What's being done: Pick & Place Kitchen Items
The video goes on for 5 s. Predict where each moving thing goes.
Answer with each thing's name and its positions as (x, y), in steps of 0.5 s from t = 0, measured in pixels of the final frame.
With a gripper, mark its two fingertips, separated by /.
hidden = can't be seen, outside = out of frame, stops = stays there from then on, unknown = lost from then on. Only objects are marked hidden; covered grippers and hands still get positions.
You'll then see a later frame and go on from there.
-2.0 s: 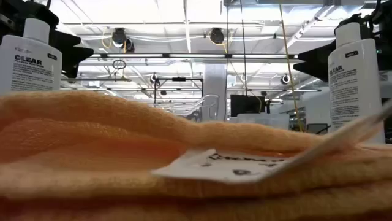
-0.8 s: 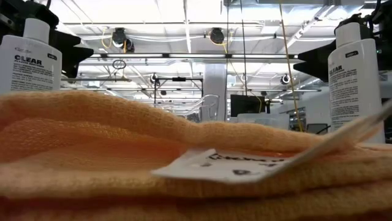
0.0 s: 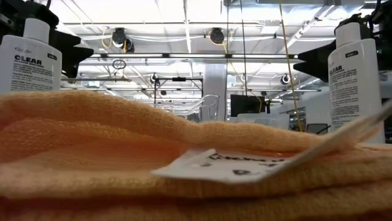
robot's left gripper: (93, 50)/(81, 40) (93, 51)/(81, 40) (93, 50)/(81, 40) (93, 51)/(81, 40) (93, 51)/(81, 40) (93, 51)/(81, 40) (93, 50)/(81, 40) (93, 50)/(81, 40) (93, 24)/(80, 7) outside outside

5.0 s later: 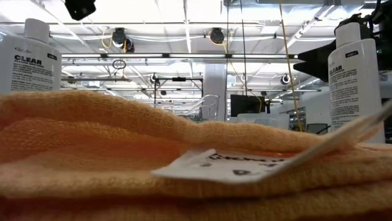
white plastic cleaner bottle: (29, 86) (29, 86) (29, 86) (29, 86) (29, 86) (49, 70) (95, 44) (138, 37) (135, 56) (138, 93) (147, 105)
robot's left gripper: outside (58, 29)/outside (32, 38)/(40, 16) (31, 44)/(35, 29) (29, 45)/(32, 36) (30, 37)/(31, 32) outside (123, 15)/(128, 11) (126, 38)/(130, 36) (133, 76)/(137, 75) (142, 90)/(147, 89)

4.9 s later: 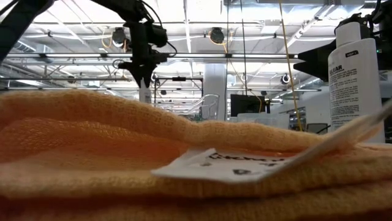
white plastic cleaner bottle: (146, 104) (153, 106) (153, 107) (153, 109) stops
robot's left gripper: (141, 89)/(146, 88) (148, 88)/(153, 88) (146, 94)/(151, 93) (148, 95)/(154, 94) (152, 94)/(158, 93) (140, 76)/(146, 74) (108, 20)/(113, 14) outside outside outside outside

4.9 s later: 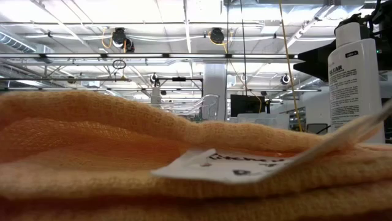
white plastic cleaner bottle: hidden hidden hidden hidden hidden hidden hidden hidden (73, 48) (87, 43) (98, 41)
robot's left gripper: outside outside outside outside outside outside outside outside (66, 15)/(71, 9) (70, 17)/(75, 11) (67, 14)/(72, 8)

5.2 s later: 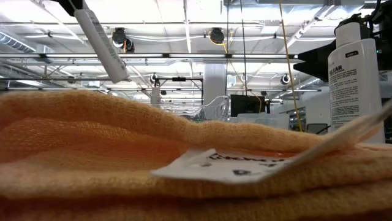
white plastic cleaner bottle: (100, 42) (113, 53) (117, 65) (118, 91) (127, 101) (133, 108) (138, 110) stops
robot's left gripper: (73, 17)/(78, 12) (91, 31)/(96, 27) (99, 47)/(104, 45) (103, 74)/(107, 74) (115, 83)/(118, 83) (117, 95)/(120, 95) (121, 95)/(126, 96) (121, 86)/(126, 88) (124, 41)/(130, 38) (114, 30)/(117, 19) (106, 35)/(105, 24)

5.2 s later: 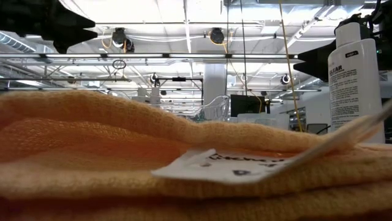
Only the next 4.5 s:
white plastic cleaner bottle: (355, 91) (355, 91) (355, 91) (355, 91) (355, 91) (355, 91) (355, 91) (355, 91) (355, 90) (343, 89)
robot's left gripper: (98, 34)/(96, 25) (100, 45)/(96, 34) (102, 53)/(98, 44) stops
robot's right gripper: (299, 75)/(294, 81) (299, 75)/(294, 81) (299, 75)/(294, 81) (300, 44)/(294, 60) (306, 27)/(297, 45) outside/(300, 16) (364, 11)/(326, 29) (357, 32)/(332, 45) (349, 39)/(340, 44) (343, 43)/(335, 46)

